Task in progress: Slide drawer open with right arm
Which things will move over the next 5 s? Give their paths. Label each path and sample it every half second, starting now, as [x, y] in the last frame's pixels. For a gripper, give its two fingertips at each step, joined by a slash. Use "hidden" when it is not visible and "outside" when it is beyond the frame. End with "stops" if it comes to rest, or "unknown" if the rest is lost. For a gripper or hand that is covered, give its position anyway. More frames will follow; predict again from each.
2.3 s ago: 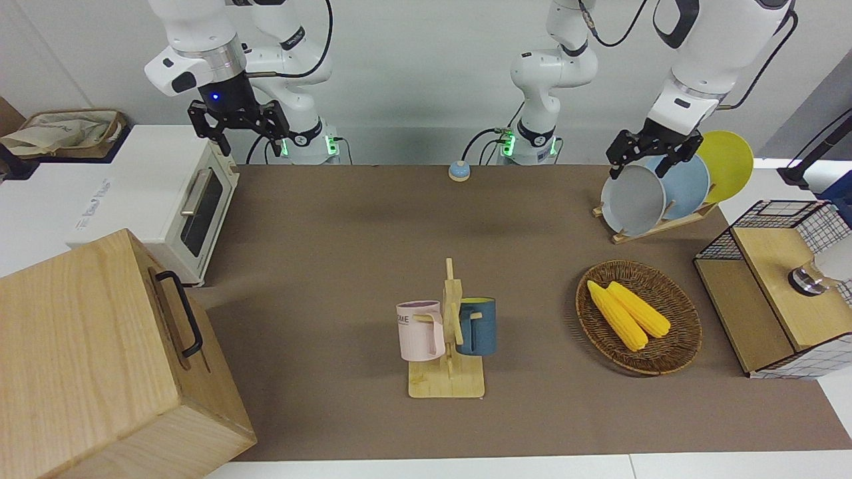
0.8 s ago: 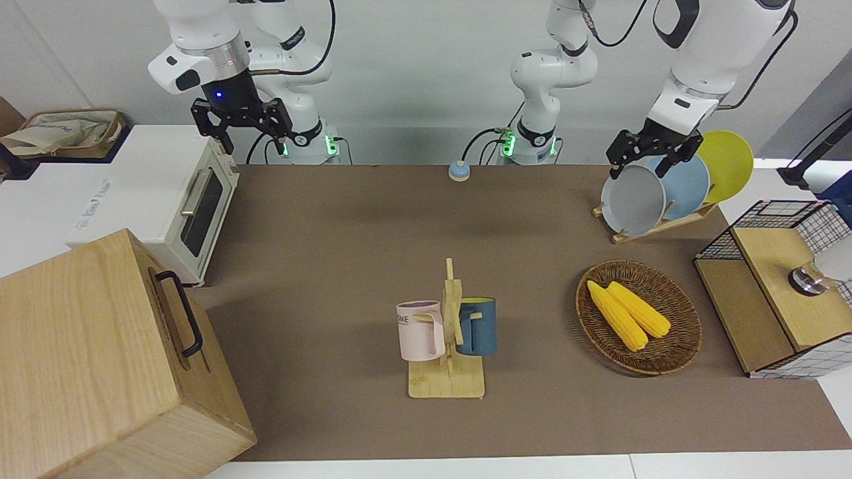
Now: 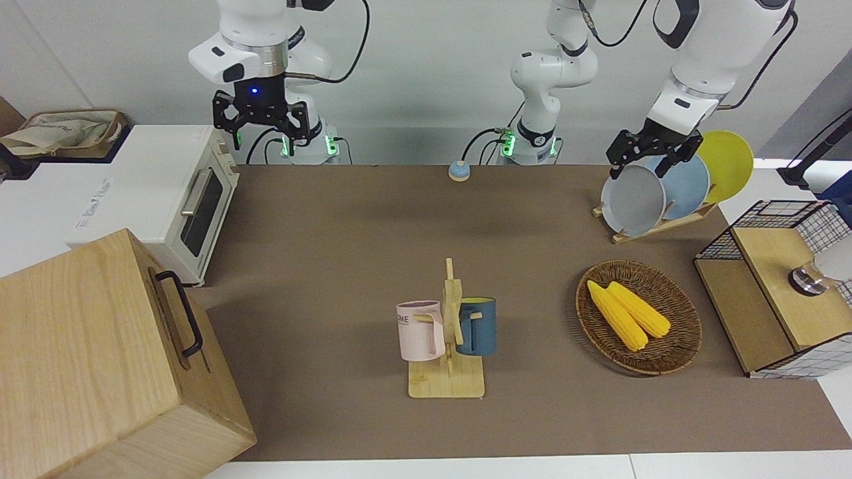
robot's right gripper: [241, 147]/[291, 153] [264, 157]/[310, 174] [250, 172]/[291, 196] [272, 195]/[303, 221] [269, 211]/[293, 237] [252, 226]/[273, 249] [226, 257]/[247, 274] [187, 276]/[208, 291] [191, 287]/[212, 305] [174, 292]/[196, 314] [171, 298]/[189, 315]

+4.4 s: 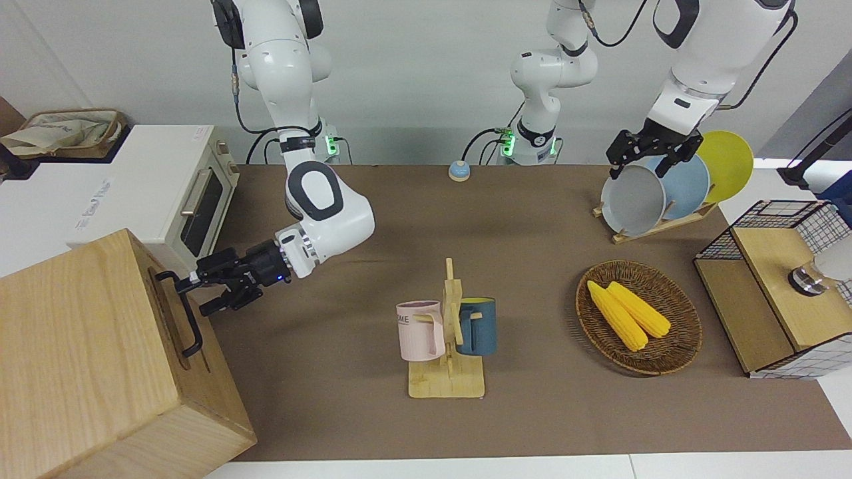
wooden drawer with black handle: [96, 369] [96, 369] [96, 369] [97, 368] [111, 362] [146, 345] [176, 329] [201, 314] [222, 302] [232, 295] [236, 293]
small green box: hidden hidden hidden hidden hidden [170, 315] [202, 298] [228, 283] [252, 270] [263, 263] [267, 261]
robot's right gripper: [178, 291]/[200, 312] [172, 295]/[193, 316] [173, 306]/[178, 311] [174, 306]/[178, 311] [188, 299]/[193, 304] [230, 279]/[234, 284] [258, 265]/[261, 270] [289, 247]/[292, 252] [307, 236]/[310, 241] [320, 227]/[323, 232] [322, 224]/[325, 229]

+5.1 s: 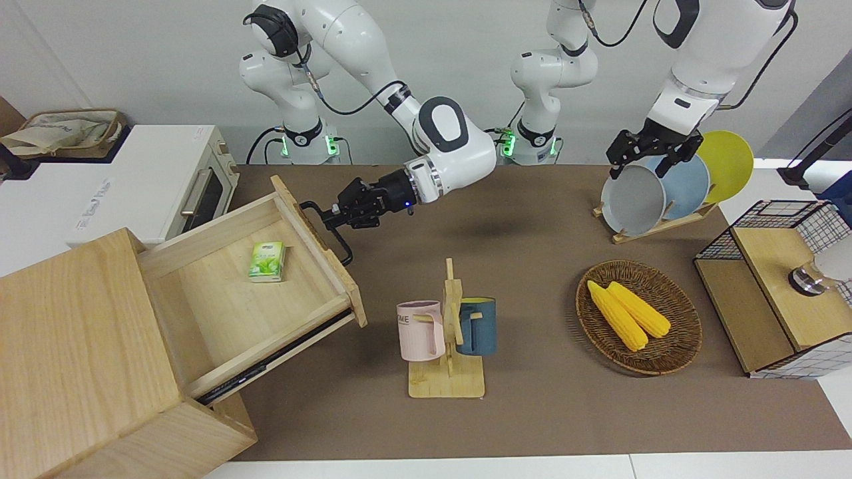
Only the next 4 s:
robot's right gripper: [324, 218]/[328, 224] [321, 191]/[334, 217] [321, 191]/[334, 218] [331, 196]/[352, 218] [336, 195]/[371, 208] [330, 187]/[373, 192] [301, 175]/[348, 172] [273, 167]/[320, 163] [249, 165]/[296, 162]

